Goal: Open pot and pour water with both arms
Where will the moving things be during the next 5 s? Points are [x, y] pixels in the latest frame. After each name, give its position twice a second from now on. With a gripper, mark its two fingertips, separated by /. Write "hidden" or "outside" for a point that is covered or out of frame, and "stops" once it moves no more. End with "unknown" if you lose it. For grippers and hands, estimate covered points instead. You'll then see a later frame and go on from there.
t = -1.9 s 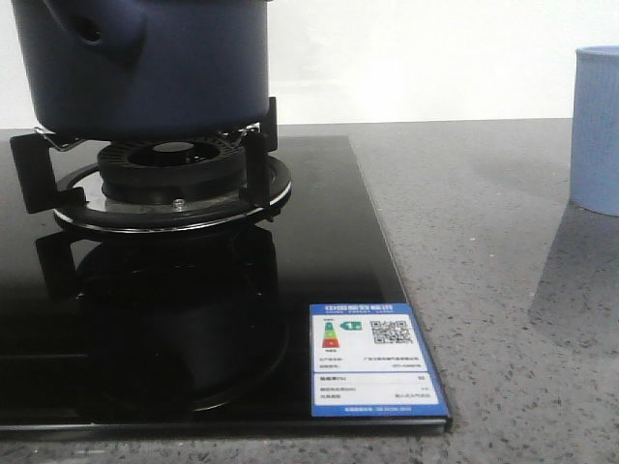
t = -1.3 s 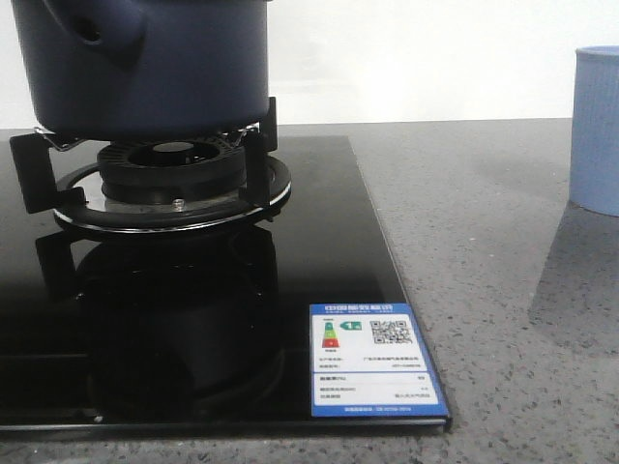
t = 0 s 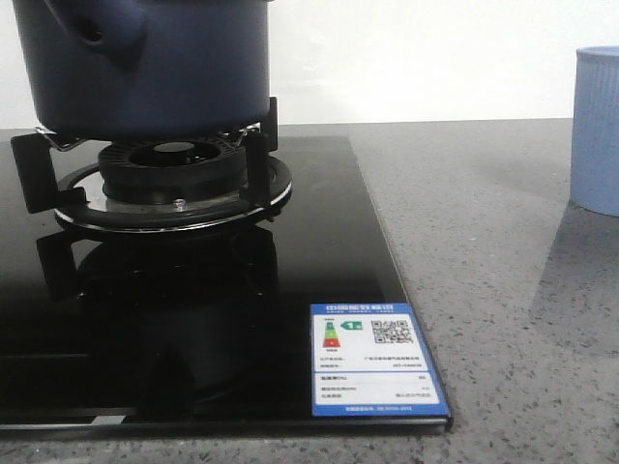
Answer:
light blue ribbed cup: [598, 131] [598, 131] [598, 131] [598, 131] [598, 131] [597, 129] [599, 127] [588, 92] hidden hidden hidden
right gripper: outside outside outside [600, 134]/[617, 120] [584, 148]/[610, 130] [562, 150]/[592, 132] [562, 148]/[590, 134] [541, 118]/[572, 109] outside outside outside

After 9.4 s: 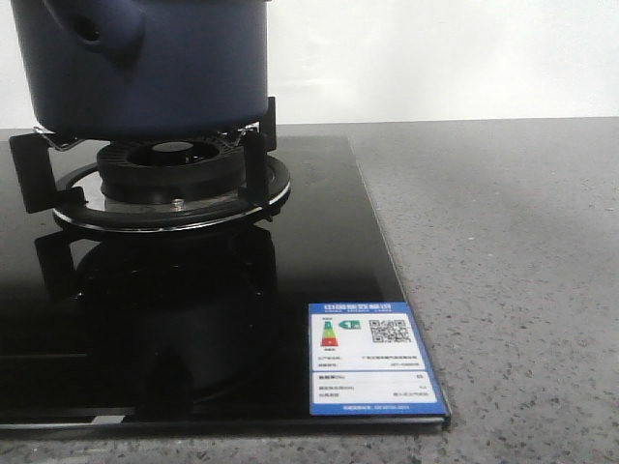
light blue ribbed cup: hidden hidden [609, 87] [595, 111] [590, 124] stops
right gripper: outside [608, 31]/[617, 26] [590, 103]/[612, 96] [560, 135]/[587, 126] [550, 145]/[578, 133] [548, 146]/[576, 134] [541, 148]/[575, 132] [587, 143]/[610, 128] outside outside outside

